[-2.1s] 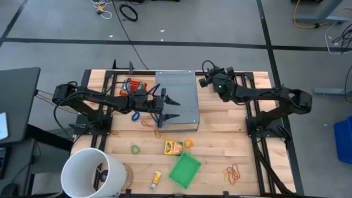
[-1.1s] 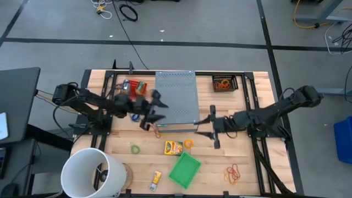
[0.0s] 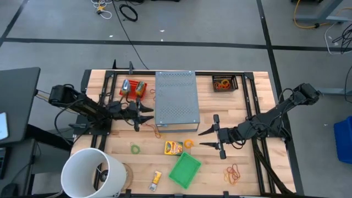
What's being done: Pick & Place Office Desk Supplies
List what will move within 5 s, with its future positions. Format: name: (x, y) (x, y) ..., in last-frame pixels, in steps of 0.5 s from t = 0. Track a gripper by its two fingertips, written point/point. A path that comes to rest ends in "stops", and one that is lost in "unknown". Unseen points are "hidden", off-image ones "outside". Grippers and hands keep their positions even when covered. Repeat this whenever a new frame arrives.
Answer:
blue coiled ring: hidden hidden hidden hidden hidden hidden hidden (147, 107) (156, 104) (165, 110) (174, 116)
robot's left gripper: (154, 111)/(154, 117) (152, 113)/(153, 119) (150, 117)/(152, 122) (137, 112)/(139, 118) (136, 113)/(138, 119) (138, 117)/(138, 118) (141, 114)/(141, 114) (147, 109)/(147, 109) (156, 106)/(156, 106) (166, 117)/(166, 118) (173, 119)/(172, 120)
robot's right gripper: (199, 143)/(198, 135) (199, 144)/(198, 135) (200, 144)/(198, 136) (200, 144)/(199, 136) (200, 144)/(199, 136) (200, 144)/(199, 136) (200, 144)/(199, 136) (200, 143)/(199, 135) (189, 136)/(189, 128) (178, 122)/(179, 114) (178, 121)/(178, 113)

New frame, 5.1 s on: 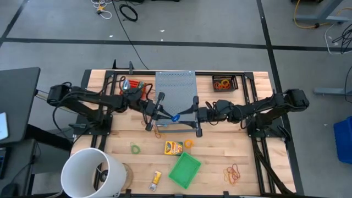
blue coiled ring: (175, 118) (177, 119) (177, 118) (177, 114) (186, 103) (202, 89) (207, 89) (210, 91) (217, 87) (224, 81) hidden
robot's left gripper: (173, 119)/(173, 119) (175, 119)/(175, 120) (175, 120)/(175, 120) (175, 113)/(174, 117) (175, 106)/(174, 110) stops
robot's right gripper: (178, 121)/(178, 114) (178, 122)/(178, 114) (178, 116)/(178, 115) (178, 114)/(178, 114) (186, 102)/(186, 102) (206, 86)/(206, 86) (207, 87)/(207, 87) (209, 90)/(209, 90) (218, 83)/(218, 83) (226, 80)/(226, 80) (222, 80)/(228, 79)

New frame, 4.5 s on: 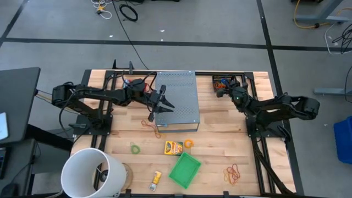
robot's left gripper: (175, 108)/(174, 111) (175, 108)/(174, 111) (175, 106)/(174, 110) (175, 107)/(174, 111) (175, 117)/(174, 121) (167, 131)/(166, 135) (158, 156)/(155, 159) (148, 152)/(146, 155) (140, 151)/(139, 153) (140, 145)/(138, 148) (139, 137)/(138, 140)
robot's right gripper: (226, 80)/(226, 80) (222, 80)/(228, 79) (209, 84)/(212, 79) (204, 104)/(205, 97) (191, 126)/(191, 118) (194, 137)/(194, 128) (195, 140)/(195, 131) (196, 143)/(196, 134) (196, 141)/(197, 132) stops

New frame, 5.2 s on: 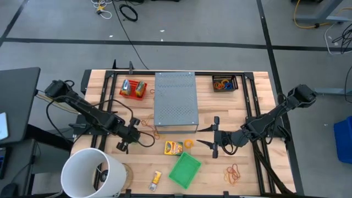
green coiled ring: hidden hidden hidden hidden hidden (169, 129) (178, 115) (184, 110) (186, 109) (189, 107) (193, 105)
robot's left gripper: (138, 136)/(136, 139) (139, 133)/(136, 140) (140, 138)/(140, 139) (151, 146)/(151, 146) (166, 143)/(166, 143) (172, 126)/(172, 126) (179, 109)/(179, 109) (187, 107)/(187, 108) (187, 108)/(187, 108) (187, 112)/(187, 117) (187, 117)/(186, 124)
robot's right gripper: (197, 140)/(197, 131) (197, 140)/(197, 131) (197, 140)/(197, 131) (197, 140)/(197, 131) (197, 140)/(197, 131) (187, 132)/(189, 122) (178, 126)/(180, 116) (179, 117)/(184, 109) (185, 109)/(185, 108) (188, 109)/(188, 109) (194, 106)/(195, 106)

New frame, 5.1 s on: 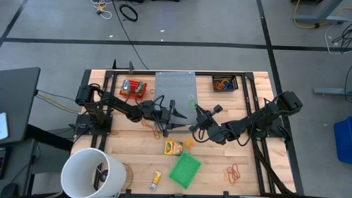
green coiled ring: (193, 104) (186, 123) (192, 144) (203, 136) (213, 113) (222, 90) hidden hidden hidden hidden hidden
robot's left gripper: (187, 119)/(186, 126) (185, 131)/(182, 137) (182, 136)/(178, 142) (182, 136)/(178, 142) (182, 136)/(178, 142) (182, 136)/(178, 142) (182, 136)/(178, 142) (182, 136)/(178, 142) (183, 134)/(179, 140) (167, 110)/(166, 116) (157, 106)/(158, 112)
robot's right gripper: (196, 105)/(196, 105) (187, 124)/(187, 124) (195, 146)/(195, 146) (207, 137)/(207, 137) (214, 112)/(214, 112) (220, 92)/(221, 92) (222, 85)/(222, 85) (218, 83)/(220, 82) (214, 84)/(221, 82) (203, 84)/(209, 81) (201, 89)/(207, 84)

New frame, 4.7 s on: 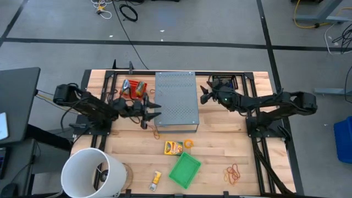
robot's left gripper: (162, 107)/(162, 113) (155, 105)/(156, 111) (155, 106)/(156, 112) (154, 127)/(151, 134) (152, 138)/(148, 144) (153, 135)/(150, 141) stops
robot's right gripper: (200, 86)/(207, 82) (203, 92)/(209, 86) (203, 117)/(206, 109) (206, 132)/(208, 122) (198, 143)/(199, 134) (194, 144)/(197, 136) (192, 147)/(193, 139) (192, 146)/(194, 138) (190, 147)/(190, 142) (190, 145)/(190, 145) (191, 144)/(191, 144)

